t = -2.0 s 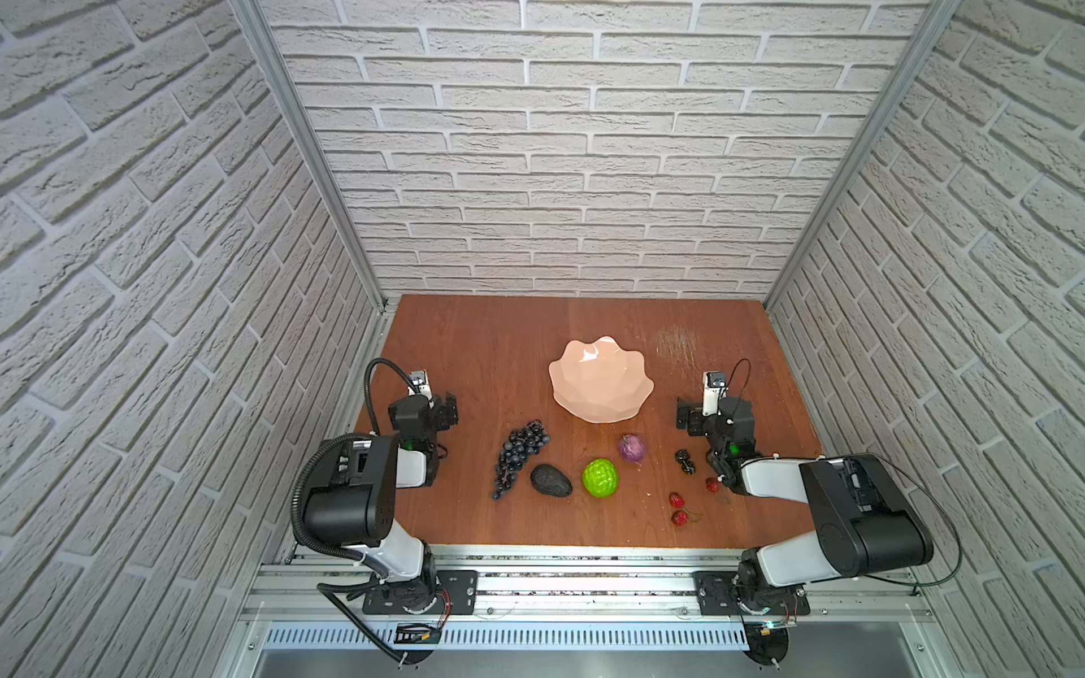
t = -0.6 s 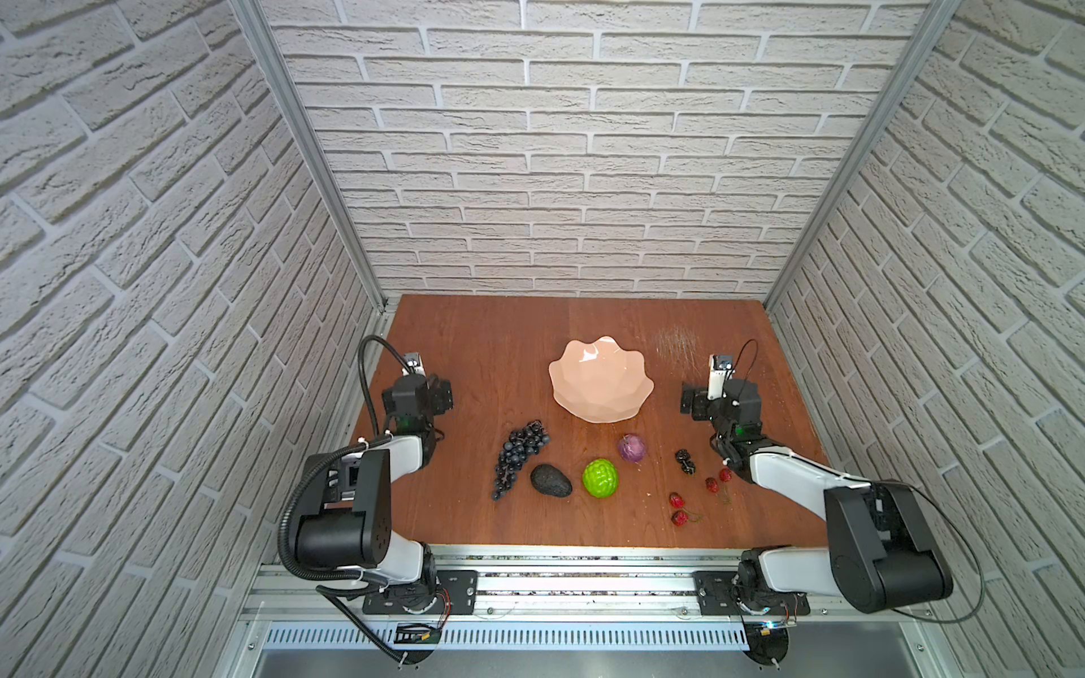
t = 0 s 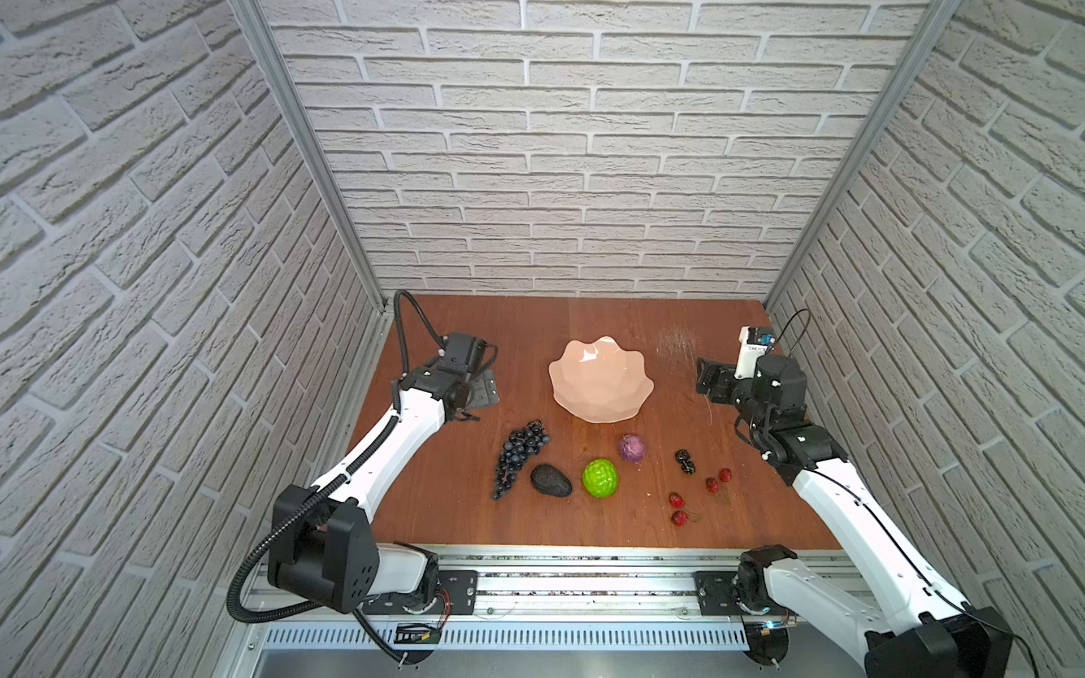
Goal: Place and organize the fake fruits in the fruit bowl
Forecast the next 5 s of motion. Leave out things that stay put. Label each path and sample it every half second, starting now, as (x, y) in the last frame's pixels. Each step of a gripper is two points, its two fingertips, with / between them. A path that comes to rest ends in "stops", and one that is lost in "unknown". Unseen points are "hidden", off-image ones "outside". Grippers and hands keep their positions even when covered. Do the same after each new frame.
dark avocado: (551, 480) (551, 480) (551, 480) (551, 483) (551, 486) (551, 488) (562, 445) (589, 372) (597, 367) stops
robot's left gripper: (444, 402)/(485, 391) (505, 486)/(540, 468) (525, 494)/(560, 476) (541, 491)/(571, 477) (542, 491)/(568, 481) (536, 491)/(563, 485) (544, 437)/(572, 434) (585, 370)/(608, 364) stops
robot's right gripper: (699, 361)/(738, 365) (663, 379)/(697, 379) (651, 376)/(683, 375) (650, 382)/(681, 379) (647, 385)/(678, 382) (644, 386)/(674, 384) (645, 379)/(675, 377) (652, 386)/(682, 384) (654, 396)/(685, 393) stops

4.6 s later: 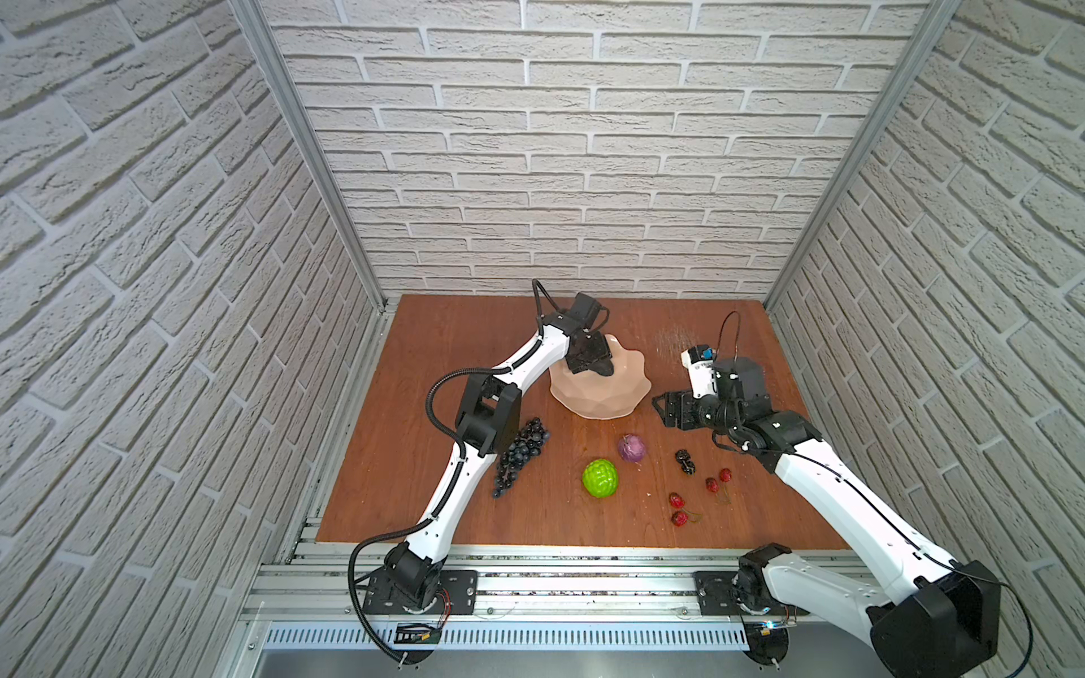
round purple fruit: (631, 447) hidden hidden hidden hidden hidden hidden hidden hidden (623, 372) (622, 372)
robot's left gripper: (591, 367)/(611, 358) (591, 368)/(614, 359) (569, 368)/(596, 362) (537, 412)/(565, 405) (534, 404)/(562, 396) (535, 405)/(562, 396) (535, 405)/(562, 396) (524, 406)/(552, 396) (514, 407)/(541, 397) stops
robot's right gripper: (653, 401)/(683, 398) (651, 401)/(682, 397) (628, 423)/(658, 413) (620, 455)/(651, 438) (615, 454)/(639, 440) (616, 452)/(634, 442) (627, 449)/(645, 440) (628, 380)/(645, 375) (617, 373)/(632, 369) stops

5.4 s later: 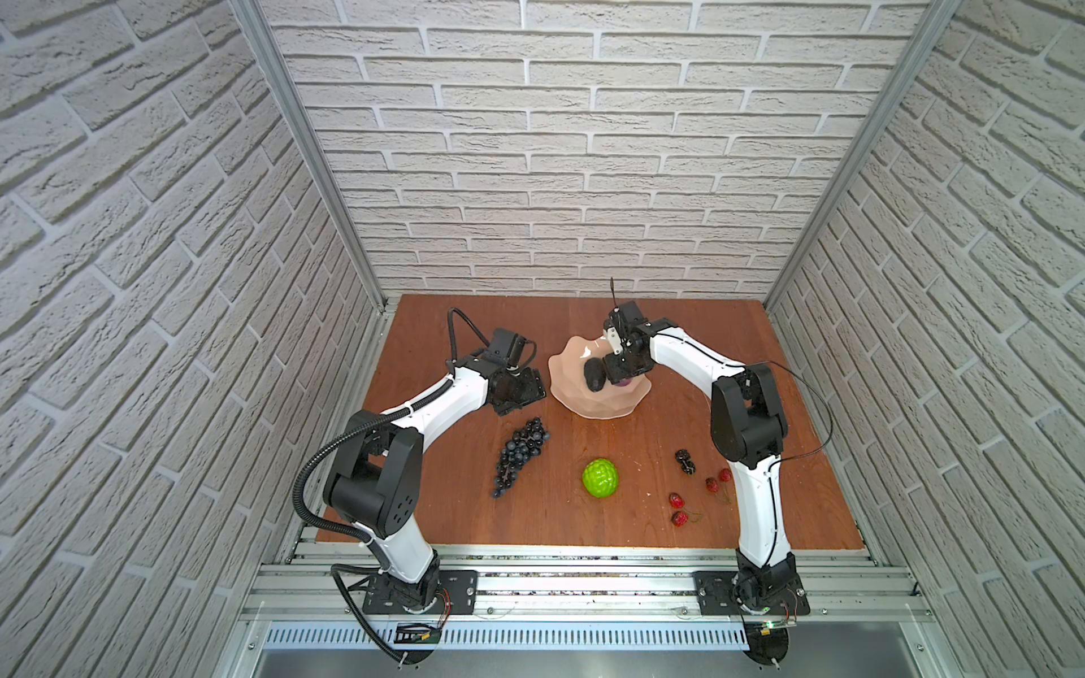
bumpy green fruit: (600, 478) (600, 478) (600, 478) (600, 478) (600, 478) (597, 478) (589, 438) (580, 388) (578, 373) stops
robot's left gripper: (519, 404)/(544, 393) (524, 409)/(551, 399) (561, 461)/(596, 460) (579, 471)/(616, 479) (584, 478)/(617, 486) (586, 478)/(616, 484) (573, 441)/(604, 446) (565, 382)/(594, 384) (567, 369)/(593, 372) stops
robot's right gripper: (610, 376)/(630, 369) (611, 365)/(635, 356) (617, 379)/(645, 368) (649, 398)/(681, 392) (649, 401)/(680, 396) (647, 400)/(678, 396) (646, 400)/(676, 396) stops

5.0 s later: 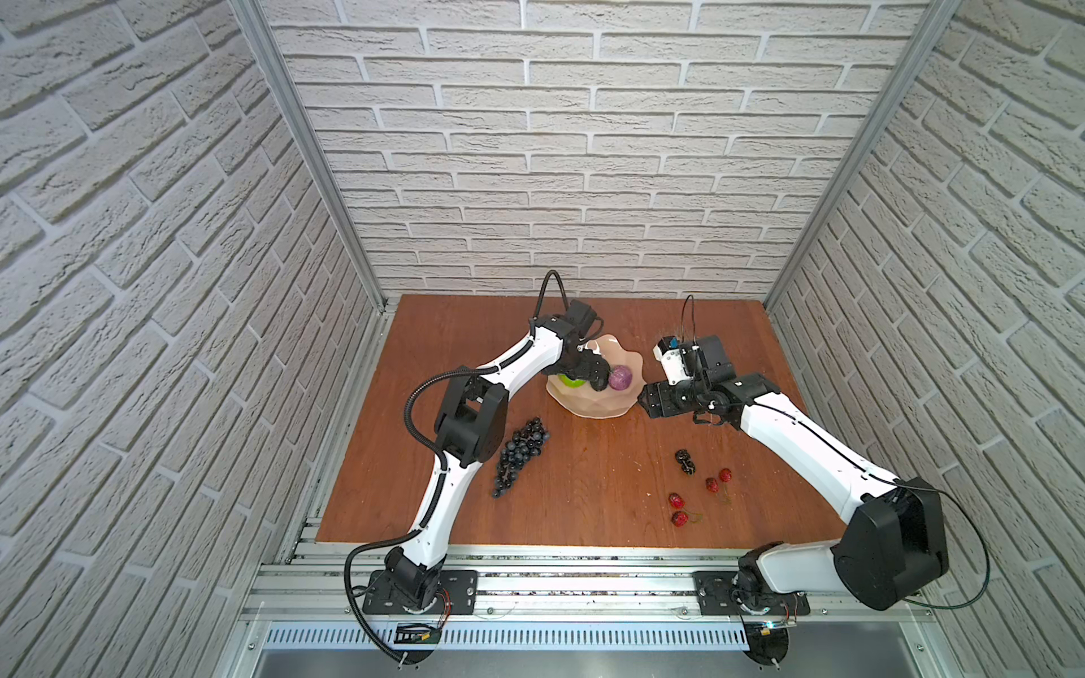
robot's left gripper: (560, 371)/(594, 375) (560, 370)/(594, 374) (556, 354)/(592, 357) (525, 404)/(554, 407) (528, 423)/(554, 427) (533, 416)/(553, 421) (535, 418)/(549, 421) (538, 423)/(549, 425) (542, 426)/(543, 426) (542, 417)/(543, 417) (541, 409)/(542, 409)
robot's right gripper: (640, 399)/(669, 393) (641, 399)/(670, 393) (645, 397)/(674, 390) (646, 398)/(673, 393) (636, 434)/(660, 428) (630, 436)/(653, 430) (625, 440)/(649, 435) stops

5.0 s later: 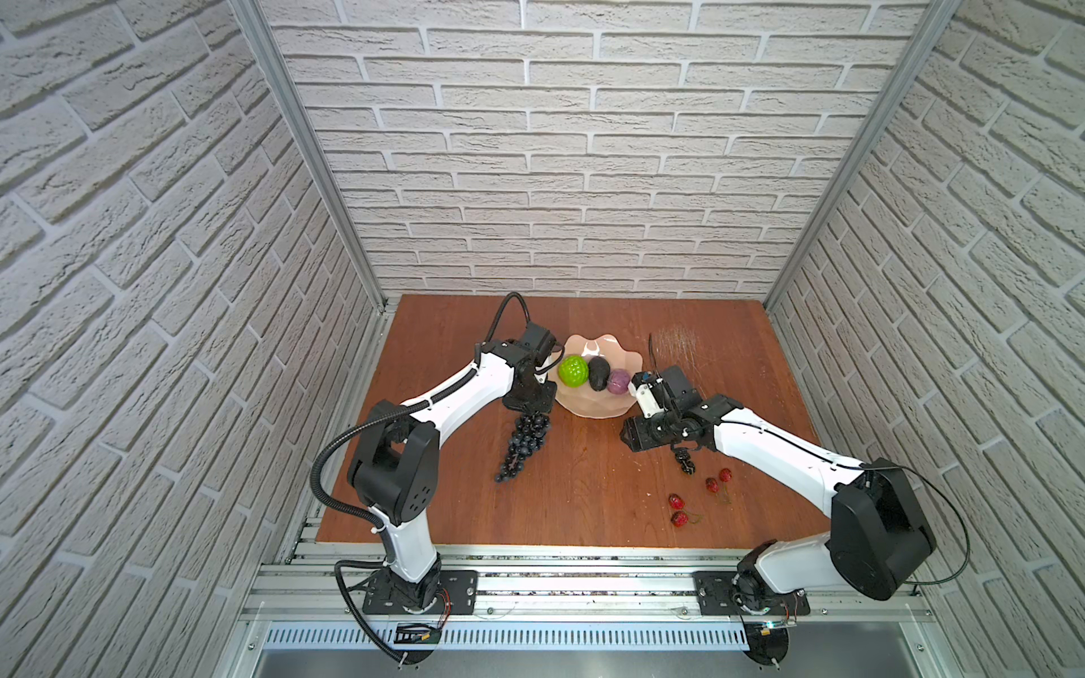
large dark grape bunch: (524, 442) (547, 383) (584, 363) (604, 367) (610, 365) (615, 368) (612, 378) (609, 381) (595, 391) stops
robot's left gripper: (541, 409)/(542, 409) (552, 350)/(553, 350) (609, 329)/(610, 329) (624, 331)/(624, 331) (631, 336)/(631, 336) (634, 343)/(635, 343) (632, 364)/(632, 363) (624, 361)/(624, 361) (599, 365)/(600, 365) (581, 373)/(582, 373) (573, 372)/(582, 369)
robot's right gripper: (621, 437)/(644, 431) (624, 425)/(647, 420) (652, 410)/(676, 409) (656, 412)/(681, 411) (657, 414)/(681, 412) (657, 415)/(682, 414) (657, 418)/(682, 416) (657, 417)/(682, 416) (653, 411)/(677, 409) (649, 400)/(673, 398) (647, 396)/(672, 394)

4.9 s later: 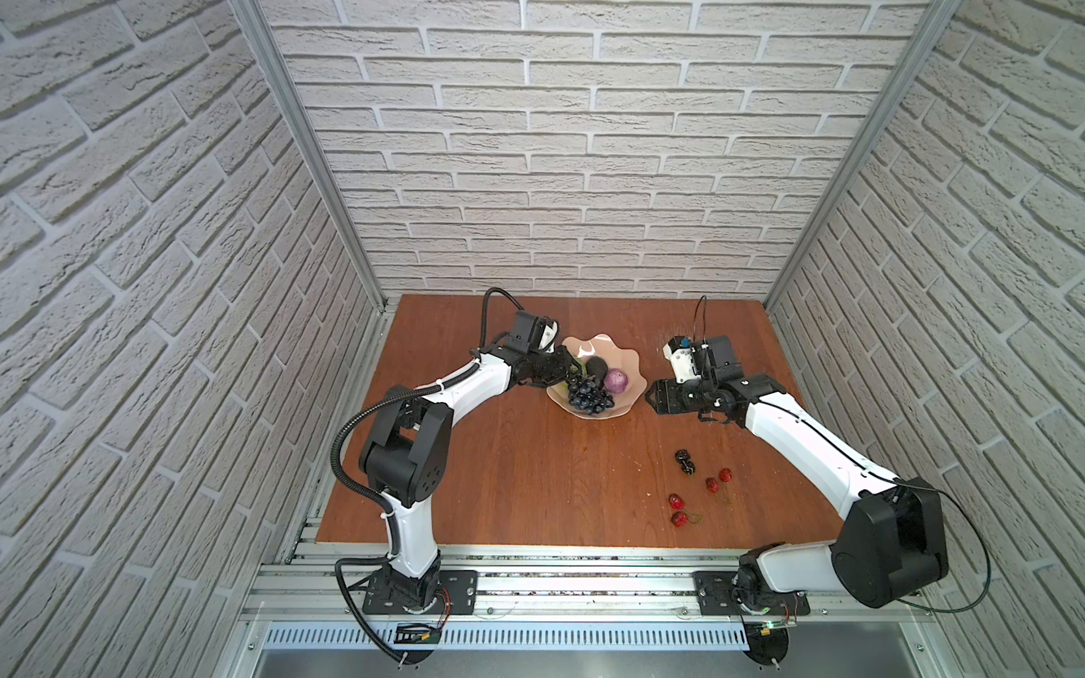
small black berry cluster: (685, 461) (685, 461) (685, 461) (685, 461) hidden hidden hidden hidden (653, 397) (618, 353) (608, 350)
robot's left gripper: (574, 373)/(582, 370) (563, 371)/(574, 368) (547, 390)/(573, 389) (542, 429)/(569, 429) (543, 423)/(569, 421) (542, 420)/(567, 417) (538, 423)/(563, 419) (537, 421)/(562, 418) (533, 420)/(558, 416) (522, 414)/(548, 409) (517, 415)/(542, 409)
robot's right gripper: (647, 397)/(672, 394) (648, 394)/(672, 391) (675, 415)/(701, 415) (673, 455)/(699, 455) (675, 467)/(693, 467) (677, 470)/(689, 470) (682, 470)/(683, 470) (680, 458)/(680, 458) (655, 393)/(656, 393) (619, 357)/(619, 357) (609, 355)/(610, 355)

